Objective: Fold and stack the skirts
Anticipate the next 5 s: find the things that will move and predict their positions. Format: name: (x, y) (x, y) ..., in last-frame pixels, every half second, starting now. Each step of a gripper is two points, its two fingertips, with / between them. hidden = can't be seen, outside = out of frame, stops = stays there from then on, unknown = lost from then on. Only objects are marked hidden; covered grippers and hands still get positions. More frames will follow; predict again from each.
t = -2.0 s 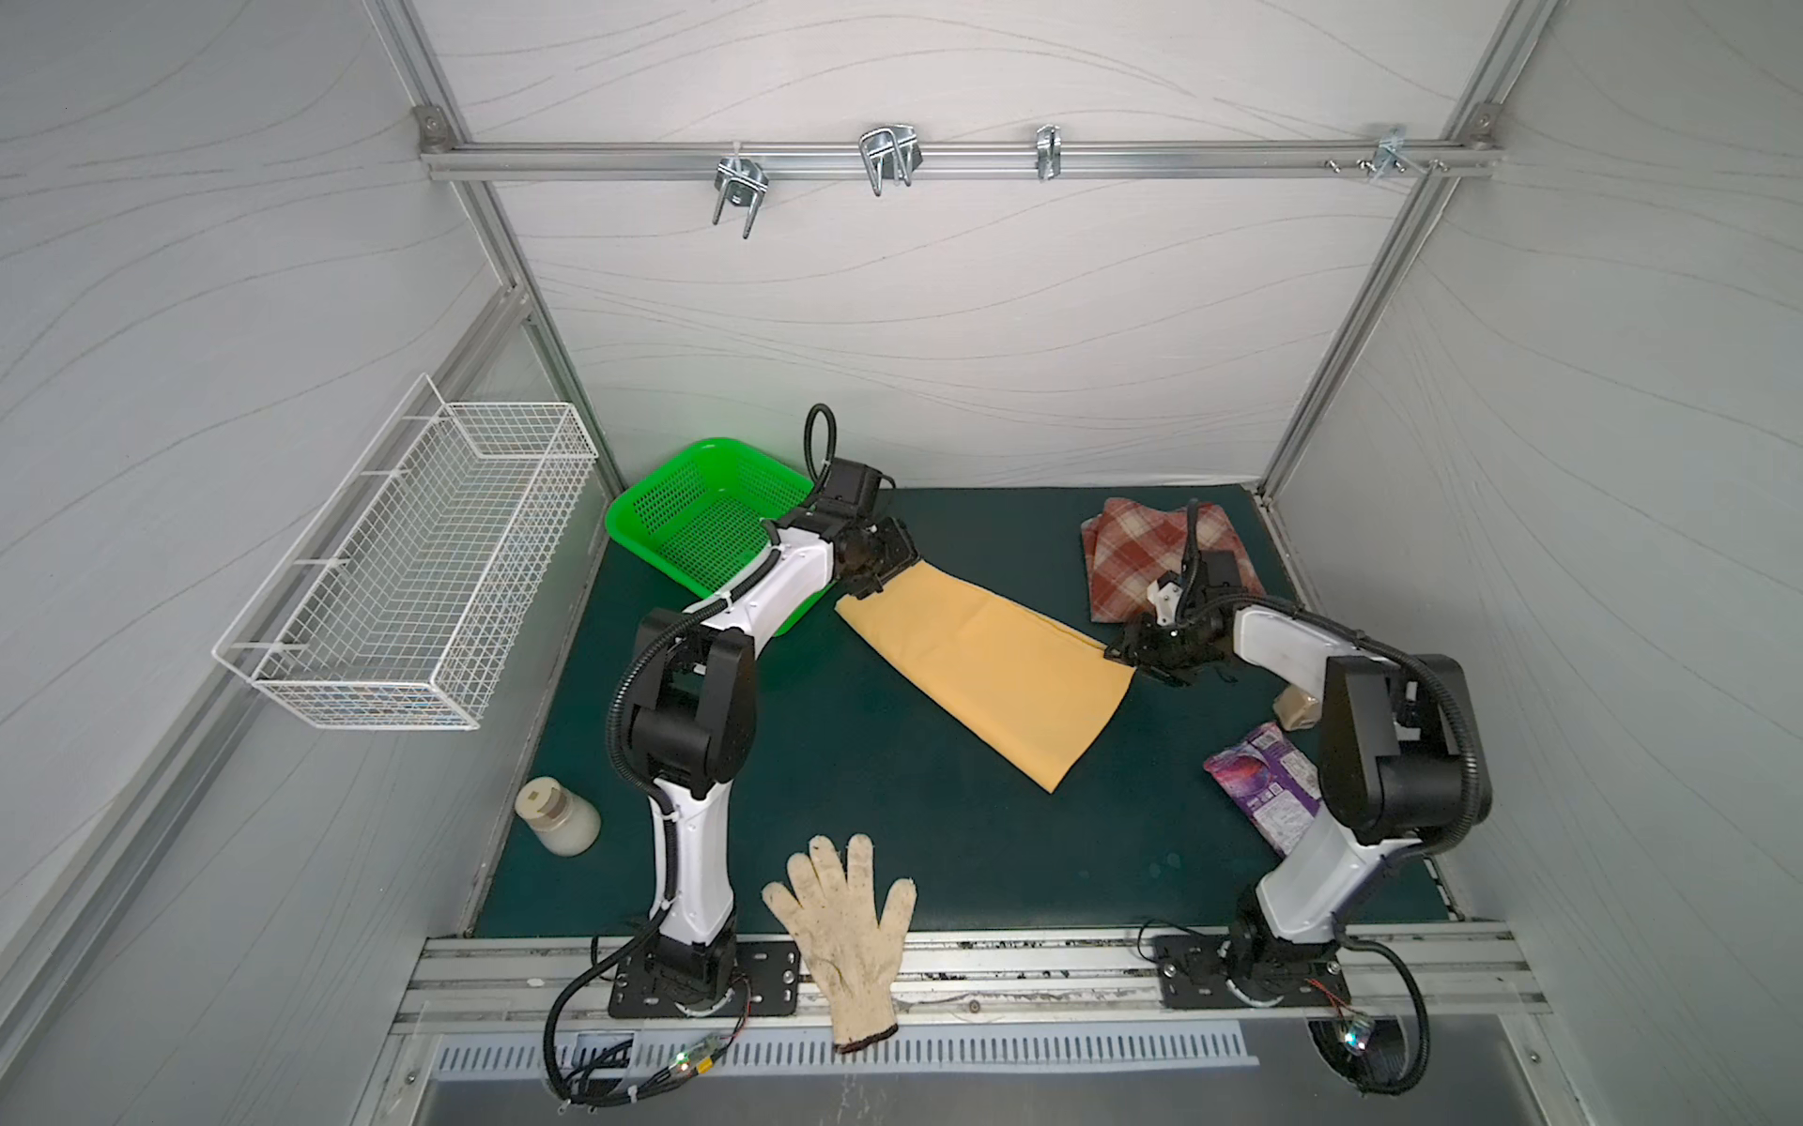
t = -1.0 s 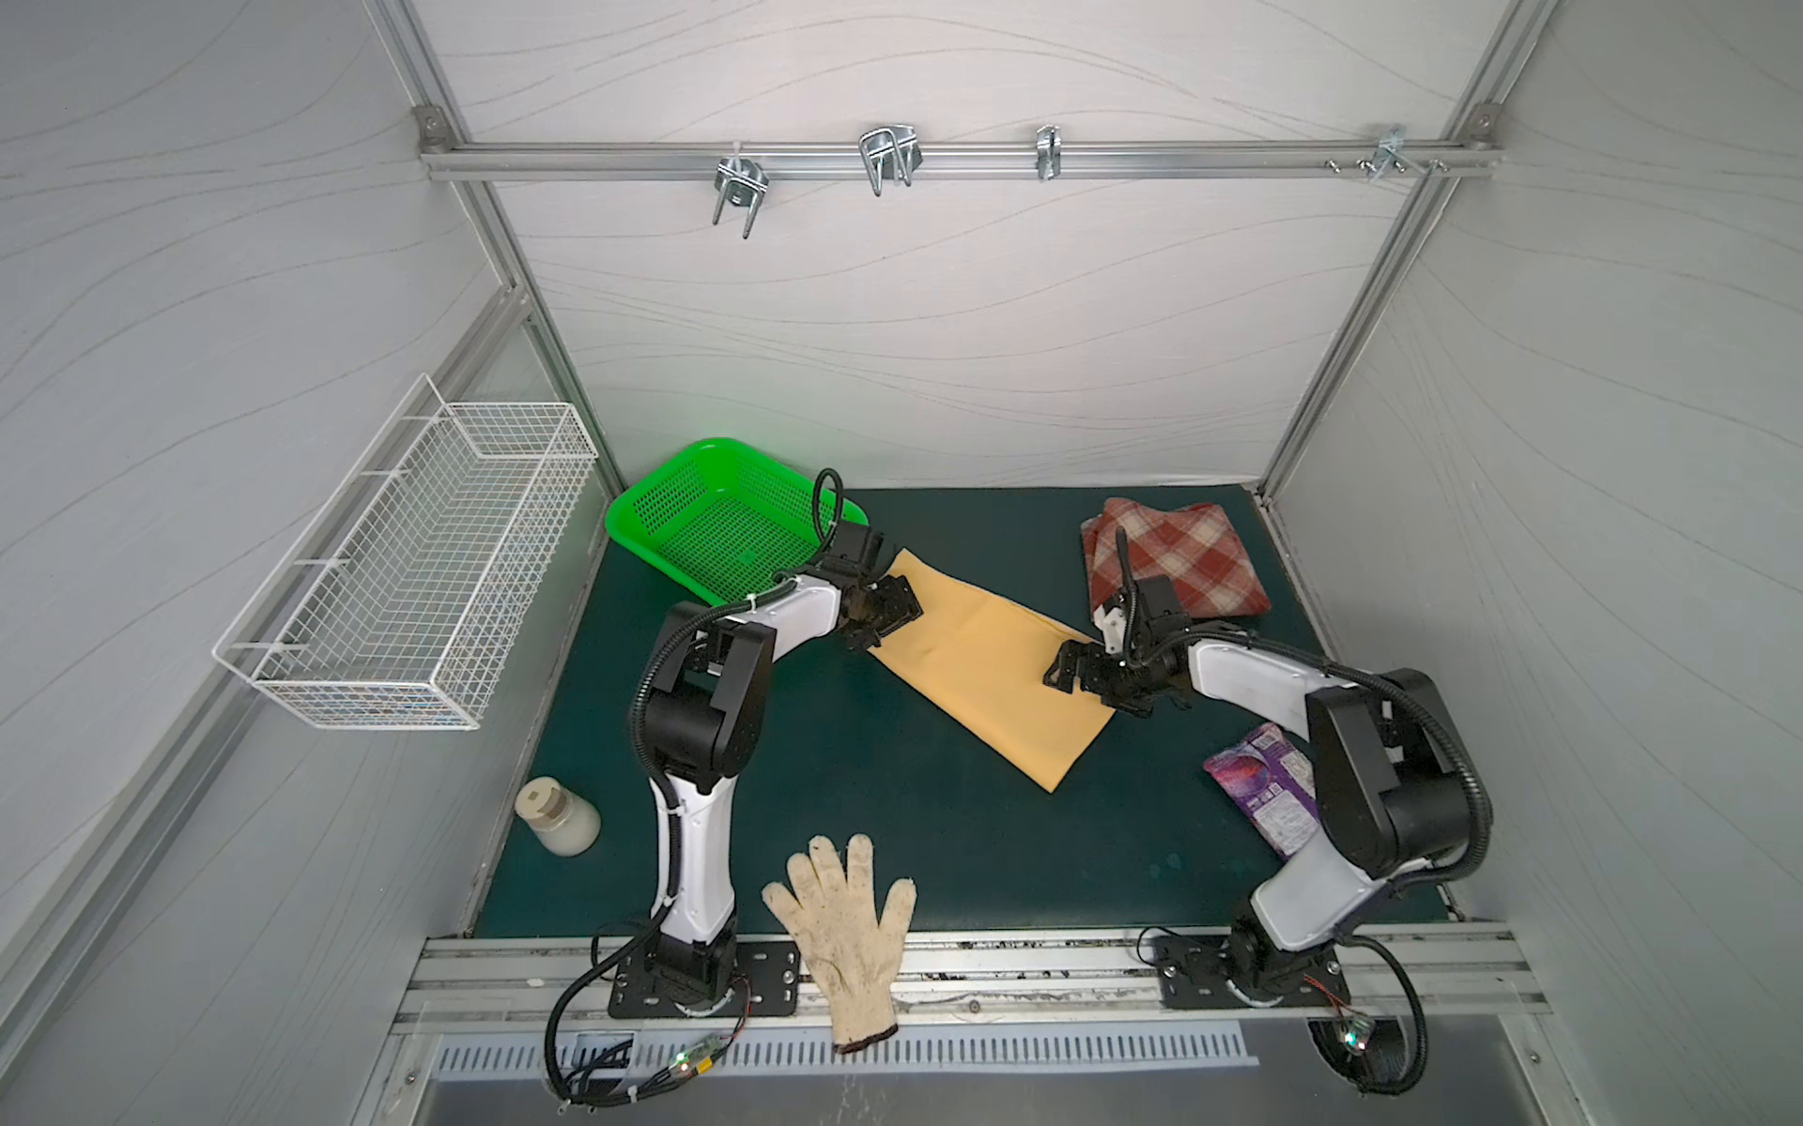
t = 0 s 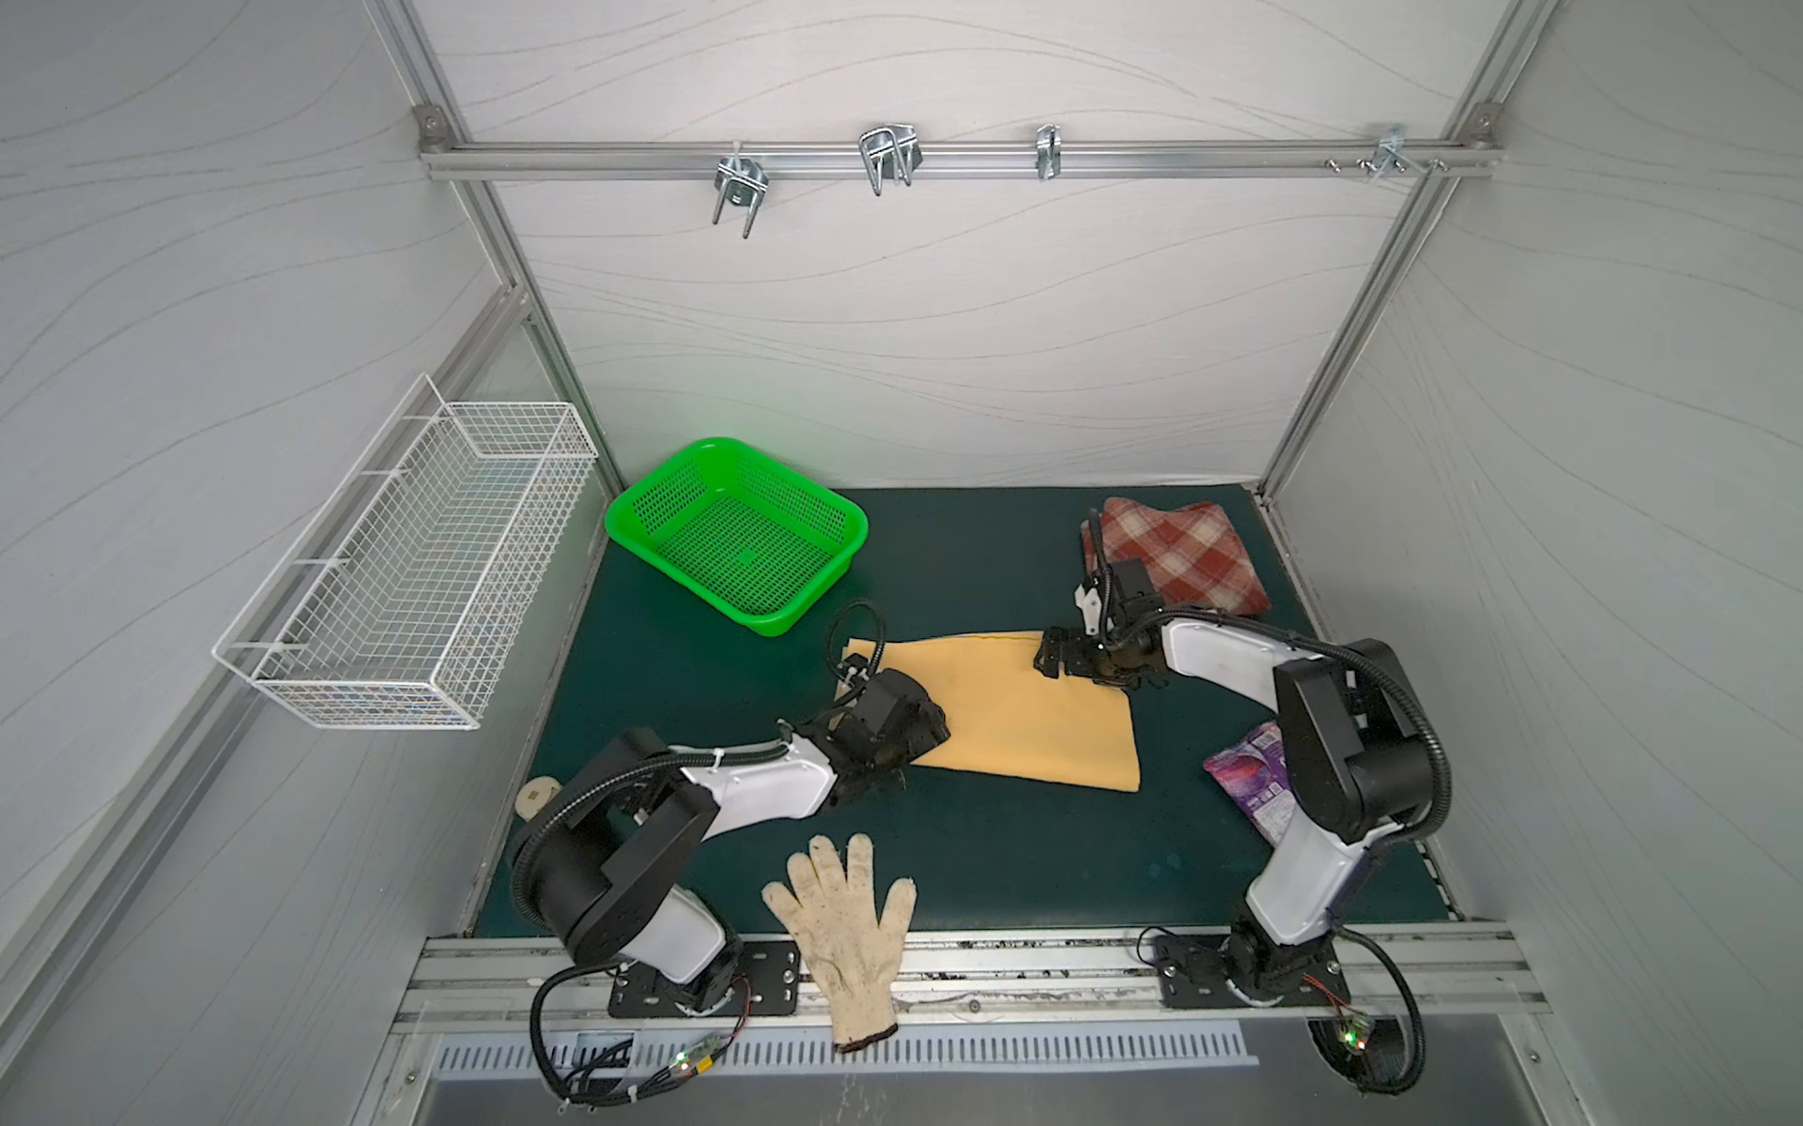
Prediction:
yellow skirt: (1009, 709) (1009, 709) (1007, 709) (1003, 709) (996, 709) (995, 709) (1009, 701) (1023, 692) (1037, 684) (1045, 692) (1053, 700)
robot's left gripper: (896, 738)/(938, 711) (877, 704)/(931, 673) (907, 686)/(968, 664) (863, 722)/(919, 692) (853, 715)/(907, 683) (856, 711)/(908, 679) (856, 711)/(909, 678) (856, 710)/(909, 679) (865, 732)/(921, 703) (889, 728)/(945, 703) (889, 727)/(946, 703)
robot's right gripper: (1034, 664)/(1091, 674) (1043, 630)/(1103, 637) (1076, 700)/(1137, 710) (1086, 715)/(1146, 731) (1086, 706)/(1134, 722) (1078, 691)/(1117, 708) (1075, 688)/(1098, 699) (1088, 700)/(1092, 702) (1117, 626)/(1121, 626) (1073, 625)/(1077, 625) (1115, 659)/(1118, 659)

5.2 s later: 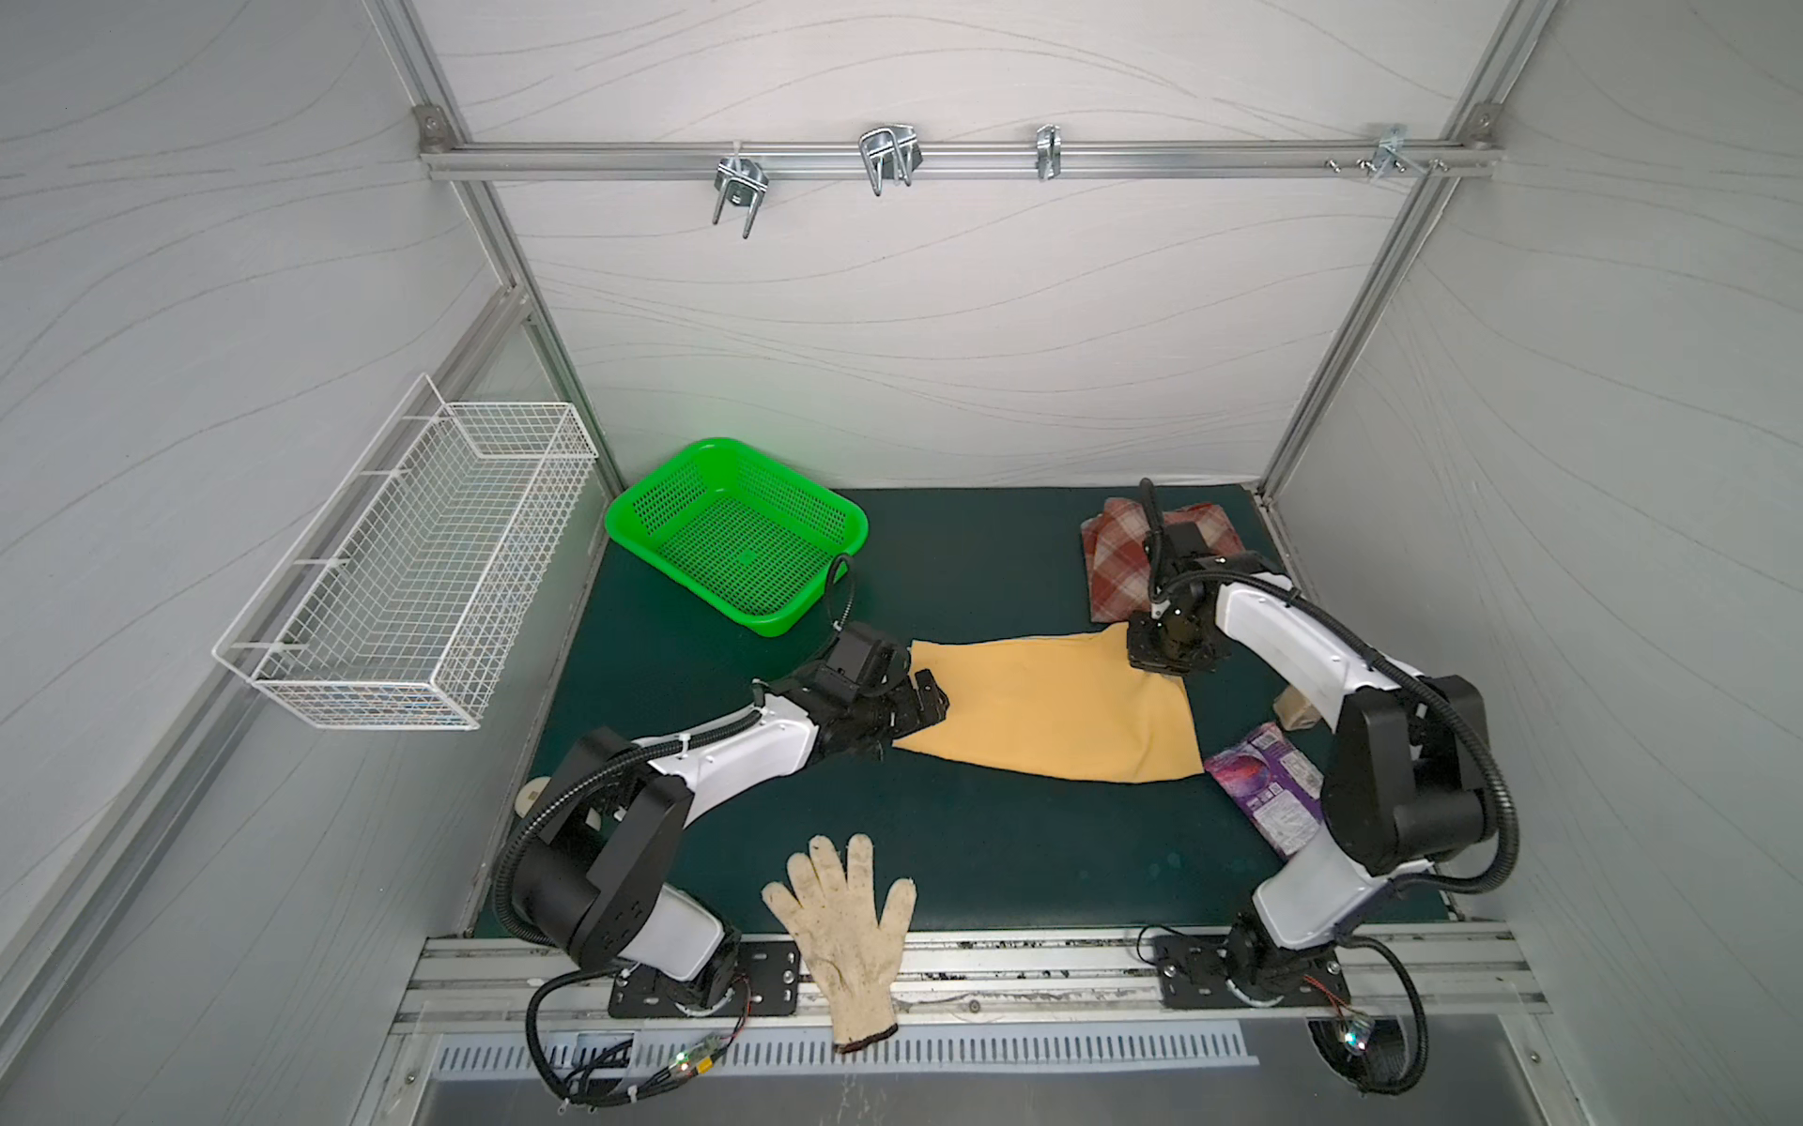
yellow skirt: (1056, 704) (1065, 709) (1065, 709) (1033, 703) (1001, 697) (988, 696) stops
robot's left gripper: (890, 726)/(947, 703) (894, 716)/(952, 694) (955, 709)/(1009, 688) (913, 685)/(964, 657) (875, 685)/(929, 657) (866, 688)/(921, 660) (865, 689)/(920, 661) (865, 690)/(920, 662) (865, 690)/(920, 663) (856, 704)/(913, 676) (851, 715)/(909, 689)
robot's right gripper: (1144, 667)/(1150, 668) (1135, 656)/(1202, 677) (1132, 685)/(1190, 715) (1122, 672)/(1177, 703) (1079, 702)/(1133, 730) (1070, 687)/(1116, 713) (1066, 689)/(1112, 712) (1063, 692)/(1095, 709) (1077, 713)/(1082, 716) (1094, 666)/(1097, 666) (1072, 638)/(1076, 637)

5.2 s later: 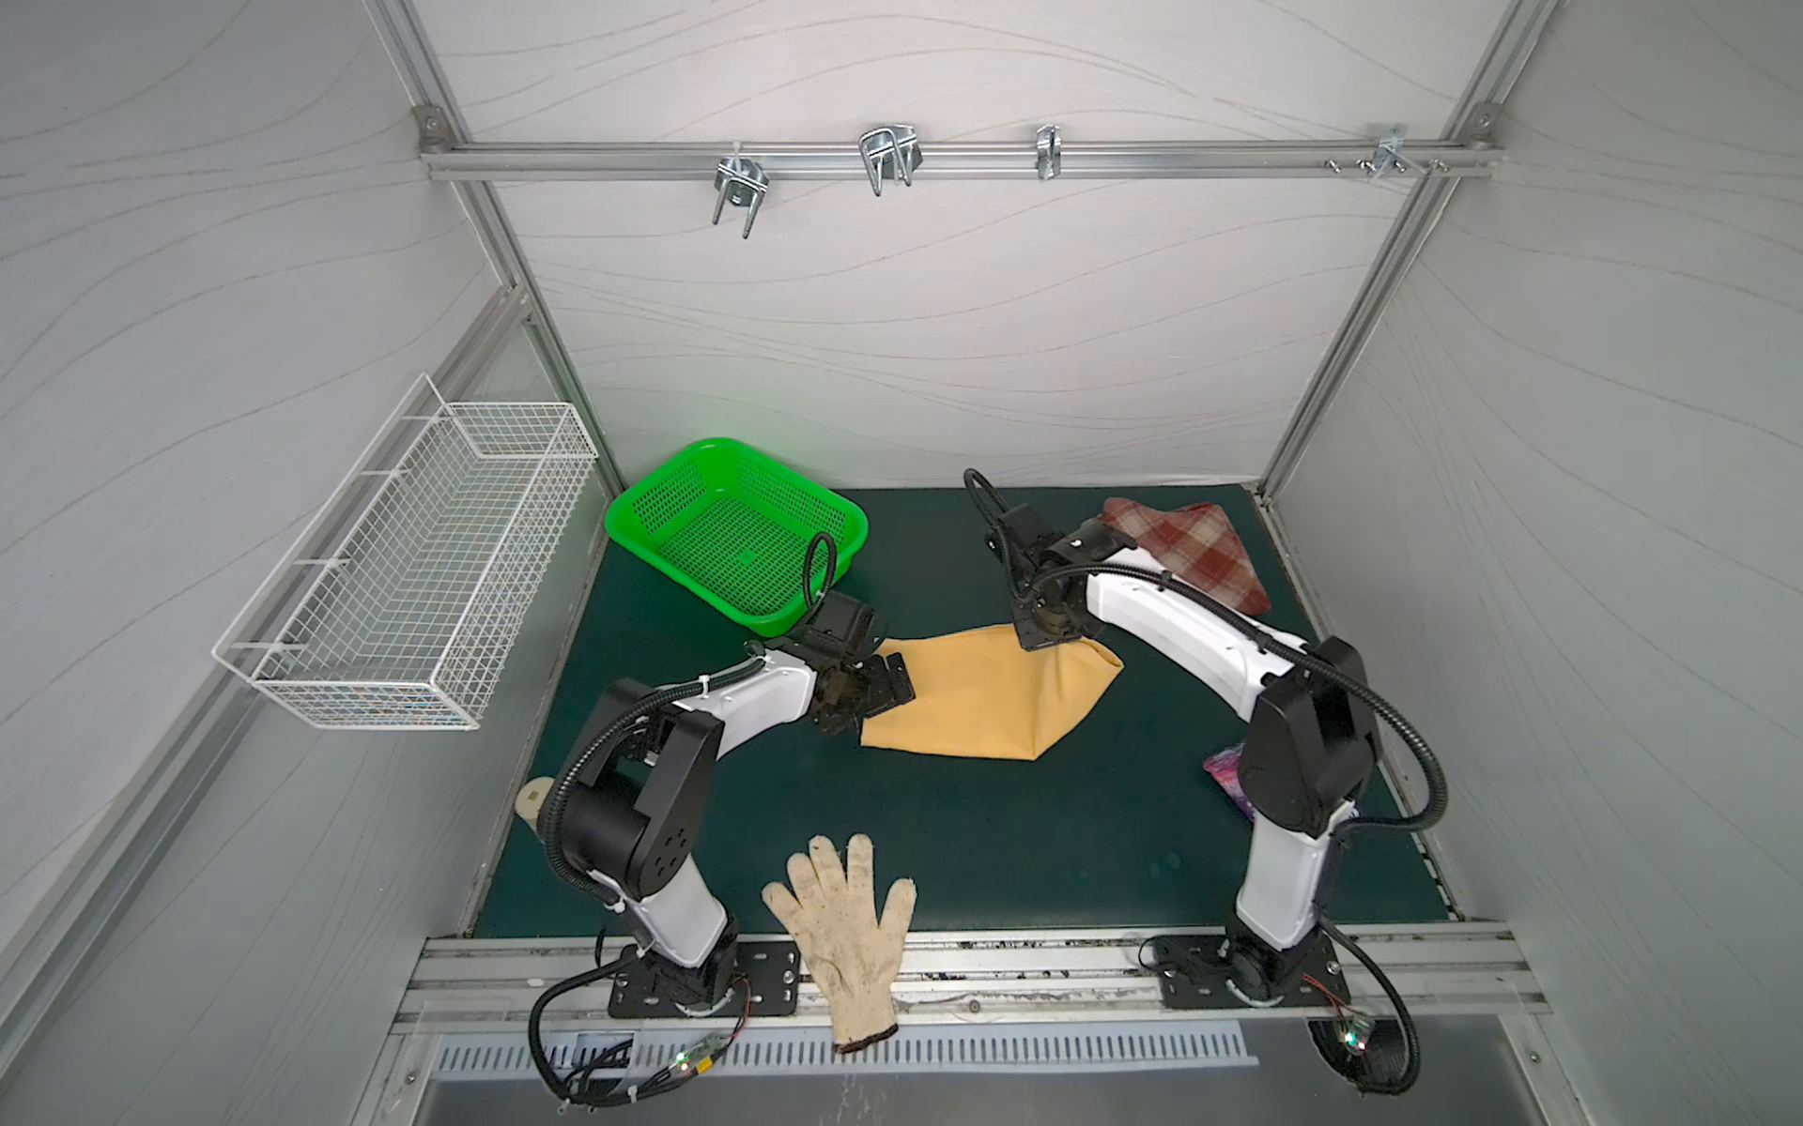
yellow skirt: (986, 692) (969, 694) (952, 695) (939, 688) (933, 682) (941, 682) (957, 684) (972, 686) stops
robot's left gripper: (854, 717)/(912, 692) (866, 709)/(923, 685) (867, 709)/(924, 686) (874, 703)/(930, 681) (874, 703)/(929, 681) (885, 710)/(942, 690) (916, 711)/(973, 693) (898, 739)/(958, 721) (882, 748)/(941, 728) (874, 754)/(934, 734) (860, 749)/(921, 727)
robot's right gripper: (1049, 630)/(1053, 629) (990, 630)/(994, 630) (948, 641)/(951, 641) (918, 635)/(921, 636) (901, 633)/(904, 635) (929, 634)/(932, 636) (956, 621)/(959, 623) (951, 645)/(954, 647) (948, 670)/(957, 675) (921, 667)/(943, 682) (861, 596)/(913, 632)

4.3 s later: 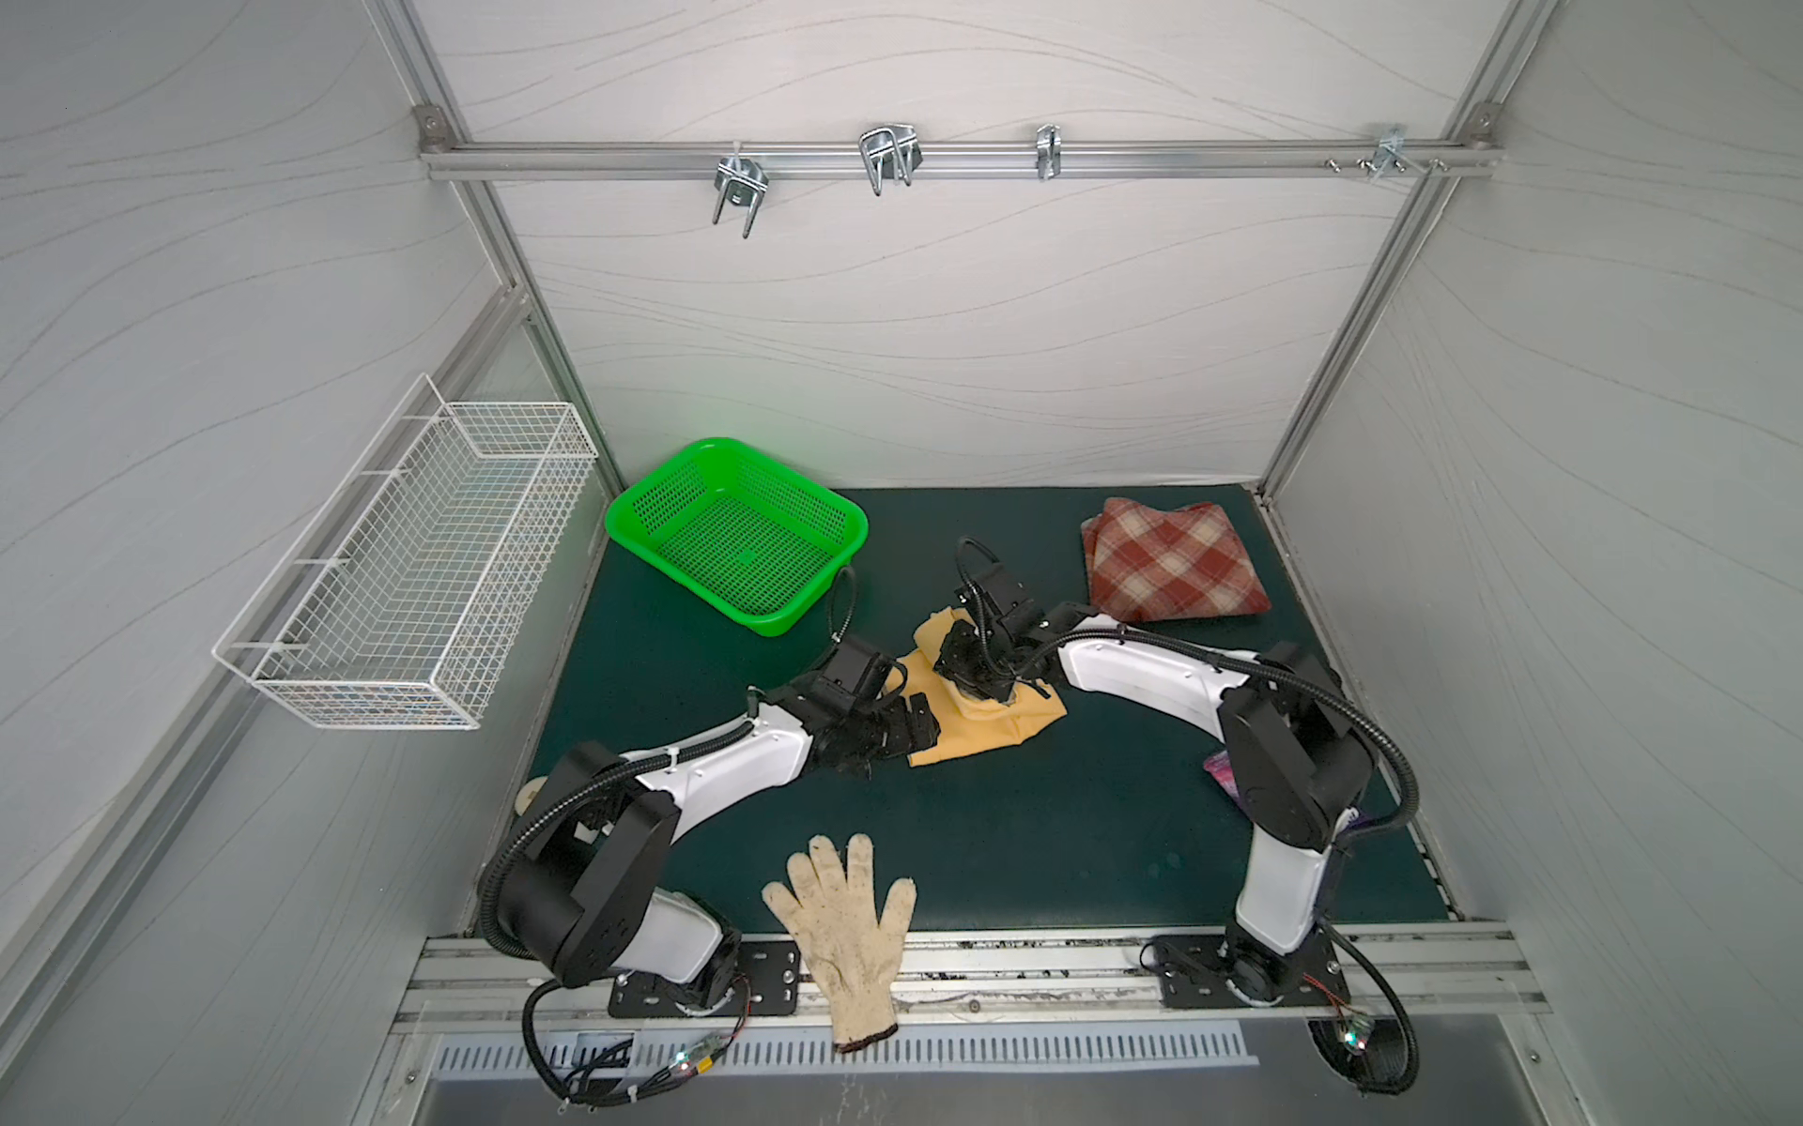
robot's left gripper: (878, 749)/(938, 730) (864, 752)/(924, 730) (862, 739)/(923, 719) (892, 694)/(950, 669) (891, 680)/(943, 651) (891, 680)/(942, 650) (895, 664)/(945, 634) (917, 661)/(972, 646) (917, 641)/(980, 623) (1003, 681)/(1064, 664) (984, 677)/(1038, 650)
robot's right gripper: (934, 668)/(950, 678) (894, 645)/(926, 668) (902, 579)/(959, 605) (971, 612)/(1016, 642) (952, 628)/(984, 661) (955, 719)/(991, 746) (948, 746)/(987, 765) (949, 754)/(989, 771) (959, 749)/(995, 761) (1059, 653)/(1089, 657) (1057, 683)/(1089, 696)

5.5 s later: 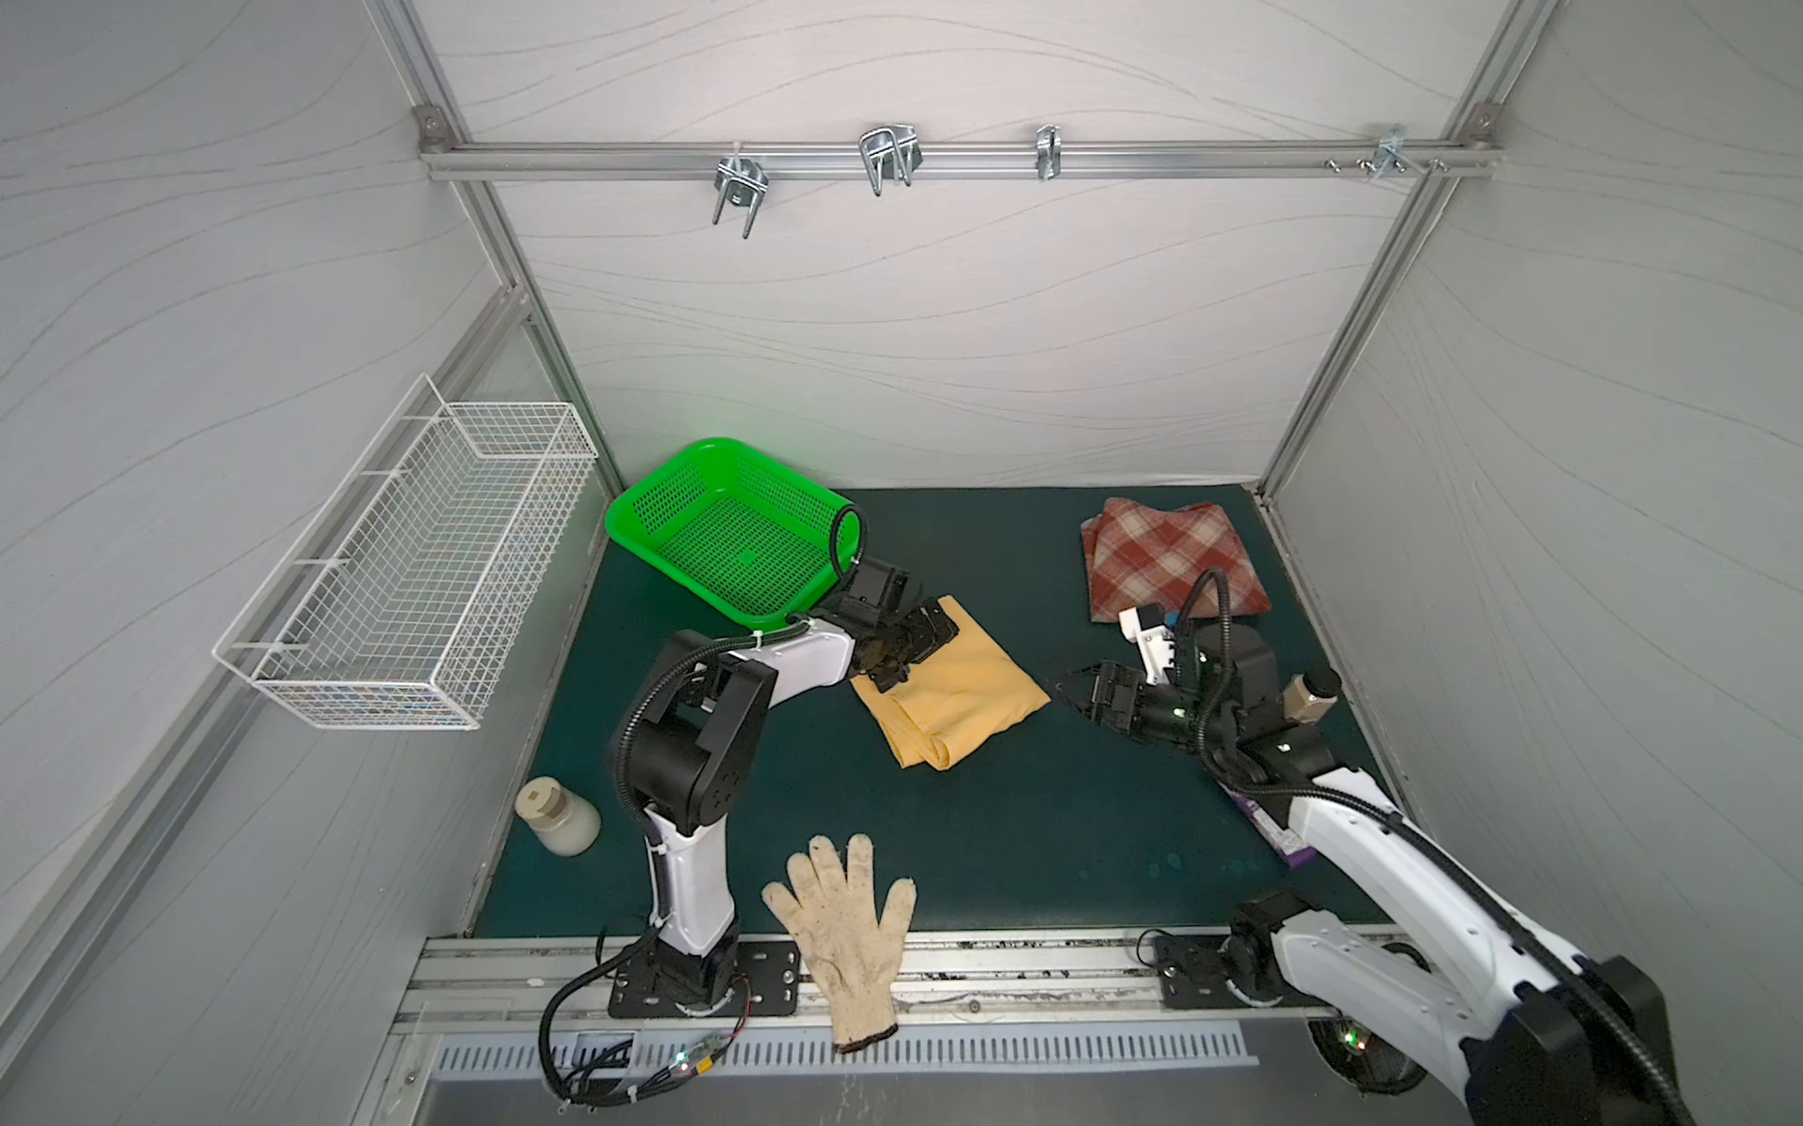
robot's left gripper: (908, 664)/(954, 627) (927, 643)/(977, 607) (896, 694)/(946, 656) (898, 673)/(947, 638) (922, 645)/(974, 619) (944, 631)/(1000, 610) (923, 667)/(973, 632) (922, 695)/(966, 654) (917, 712)/(959, 669) (913, 718)/(955, 675) (884, 694)/(926, 652)
robot's right gripper: (1047, 684)/(1080, 700) (1008, 635)/(1041, 657) (973, 648)/(1004, 670) (966, 704)/(999, 720) (905, 759)/(946, 766) (890, 722)/(934, 712) (977, 620)/(1016, 623) (961, 607)/(994, 628) (956, 619)/(988, 641) (959, 621)/(991, 642) (973, 633)/(1005, 655)

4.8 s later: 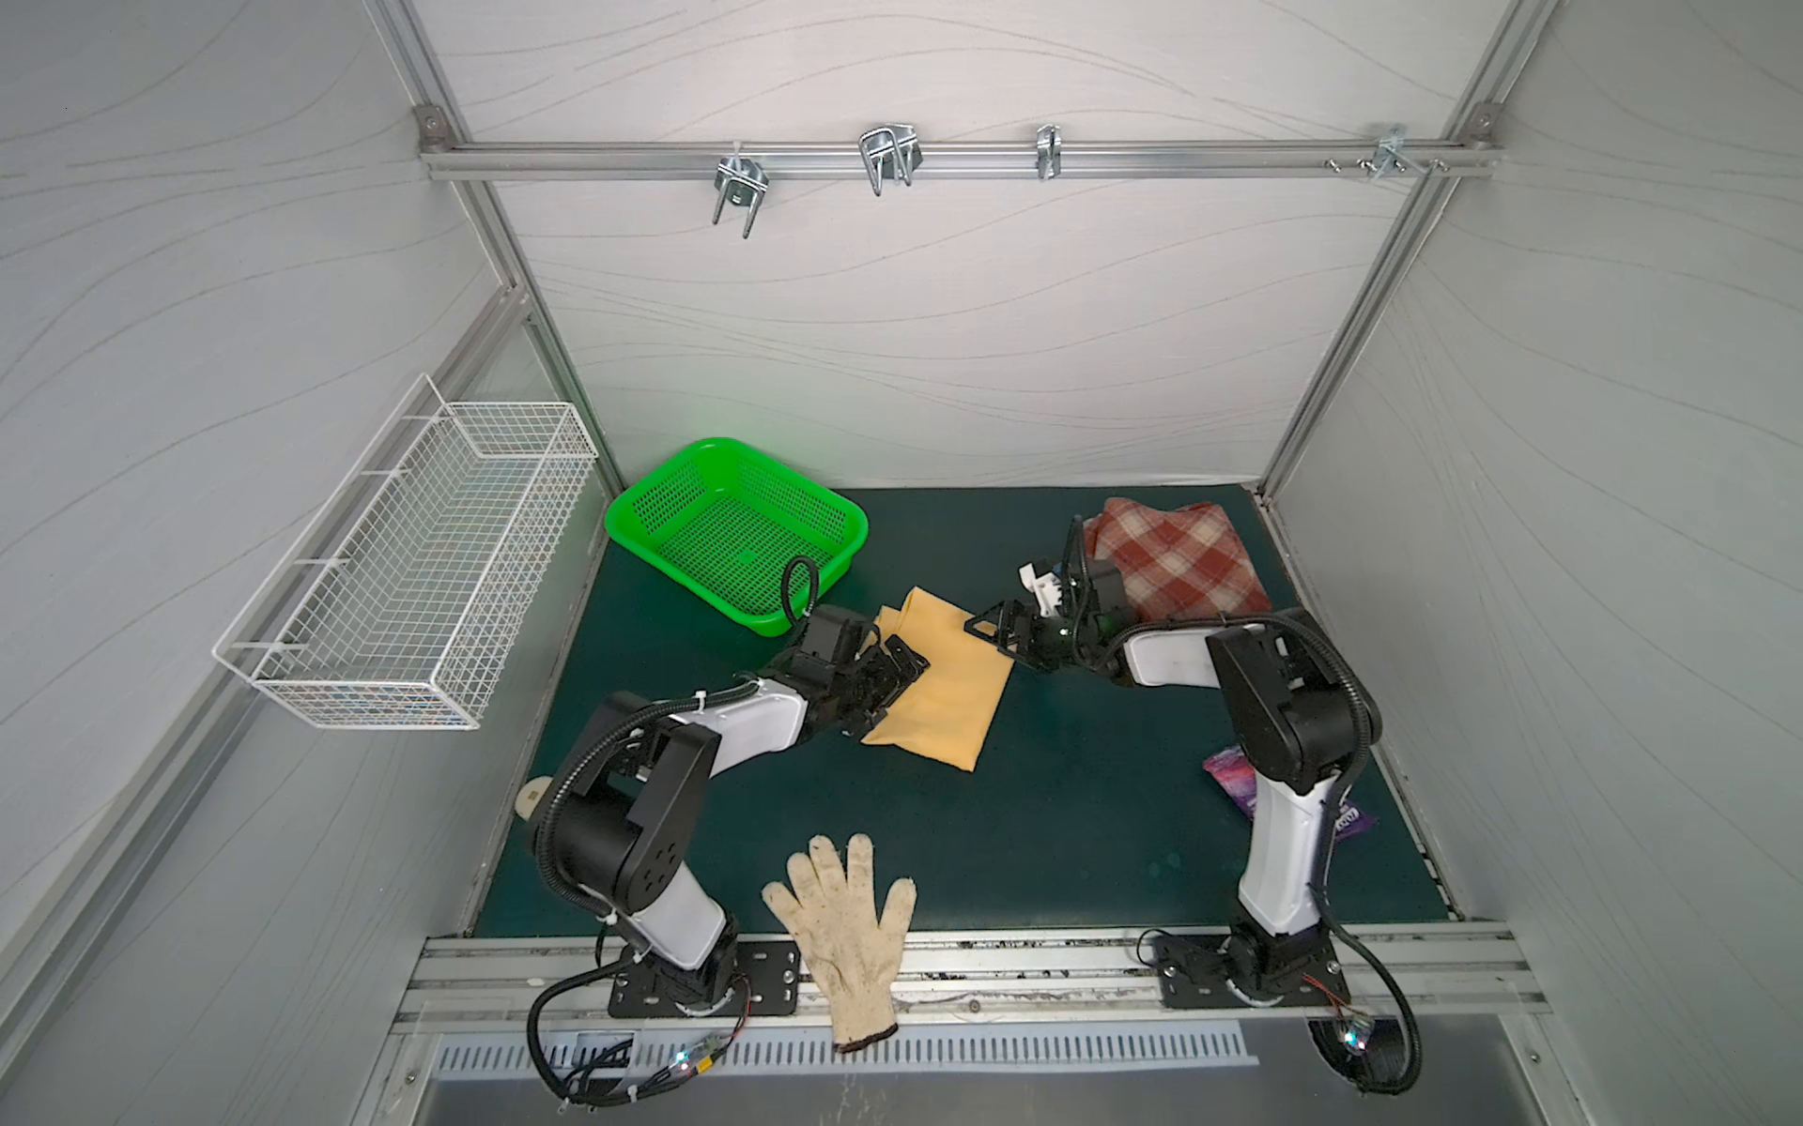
robot's left gripper: (885, 708)/(927, 664) (888, 669)/(933, 630) (899, 640)/(947, 607) (903, 610)/(946, 571) (892, 698)/(930, 655) (884, 705)/(920, 662) (897, 640)/(933, 598) (875, 651)/(908, 607) (877, 634)/(907, 590) (868, 595)/(898, 549) (850, 644)/(902, 610)
robot's right gripper: (968, 627)/(1000, 648) (978, 652)/(1012, 675) (950, 725)/(992, 741) (958, 631)/(999, 642) (949, 629)/(983, 650) (961, 628)/(992, 652) (950, 641)/(981, 656) (932, 698)/(965, 711) (937, 701)/(967, 711) (936, 691)/(980, 695) (980, 675)/(1035, 679)

